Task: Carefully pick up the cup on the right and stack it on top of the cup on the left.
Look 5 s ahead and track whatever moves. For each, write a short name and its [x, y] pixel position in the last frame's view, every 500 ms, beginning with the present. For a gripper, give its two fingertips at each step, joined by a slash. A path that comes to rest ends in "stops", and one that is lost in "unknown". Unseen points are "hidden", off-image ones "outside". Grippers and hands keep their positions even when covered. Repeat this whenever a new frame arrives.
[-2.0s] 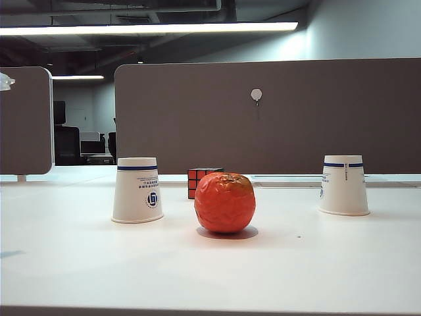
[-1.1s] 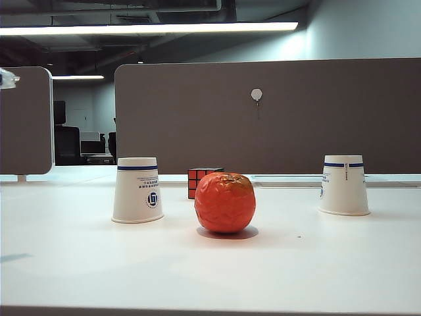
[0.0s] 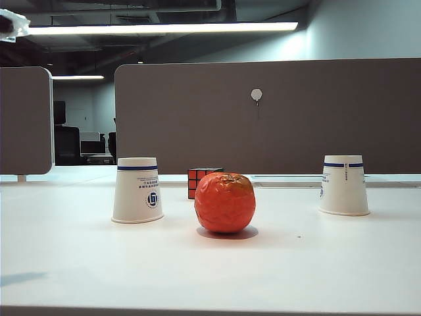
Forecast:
robot's left gripper: [11, 29]/[11, 29] [11, 18]/[11, 18] outside outside outside [10, 17]/[10, 17] stops
robot's right gripper: outside outside outside outside [357, 25]/[389, 38] [332, 139]/[373, 148] [326, 147]/[365, 154] [329, 153]/[366, 160] [330, 155]/[363, 161] [328, 168]/[361, 173] [327, 162]/[357, 167]

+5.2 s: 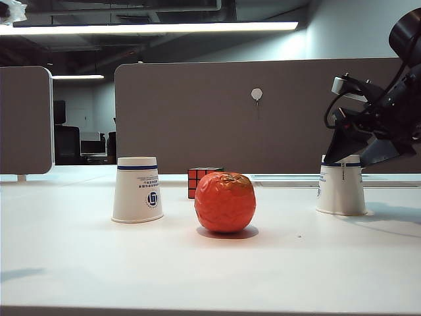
white paper cup with blue stripe: [341, 186] [331, 186] [324, 186] [325, 186] [298, 165] [212, 122] [146, 113] [142, 119] [152, 121] [137, 143] [155, 181]
white paper cup with blue stripe: [137, 191] [137, 191] [137, 191] [137, 191] [137, 191] [137, 191] [137, 191] [138, 191] [138, 191] [132, 194] [155, 194]
robot's right gripper: [328, 162]/[356, 166] [320, 156]/[346, 162] [308, 154]/[340, 163] [308, 168]/[341, 178] [285, 150]/[307, 157] [198, 72]/[219, 86] [123, 84]/[149, 95] [126, 98]/[152, 107] [137, 95]/[162, 104] [123, 114]/[150, 124] [128, 154]/[164, 164]

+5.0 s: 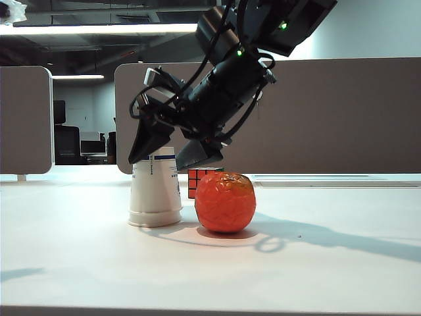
robot's left gripper: [10, 17]/[10, 17] [10, 17]/[10, 17] [9, 19]/[9, 19] outside stops
robot's right gripper: [130, 161]/[166, 170] [122, 116]/[157, 130] [208, 37]/[238, 47] outside outside outside outside outside outside outside outside

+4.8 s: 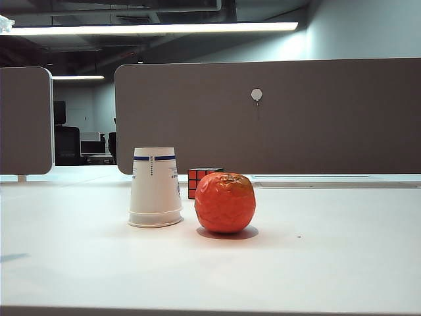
robot's left gripper: outside outside outside [0, 29]/[0, 29] [0, 32]/[0, 32] [1, 45]/[1, 45] outside outside outside outside outside

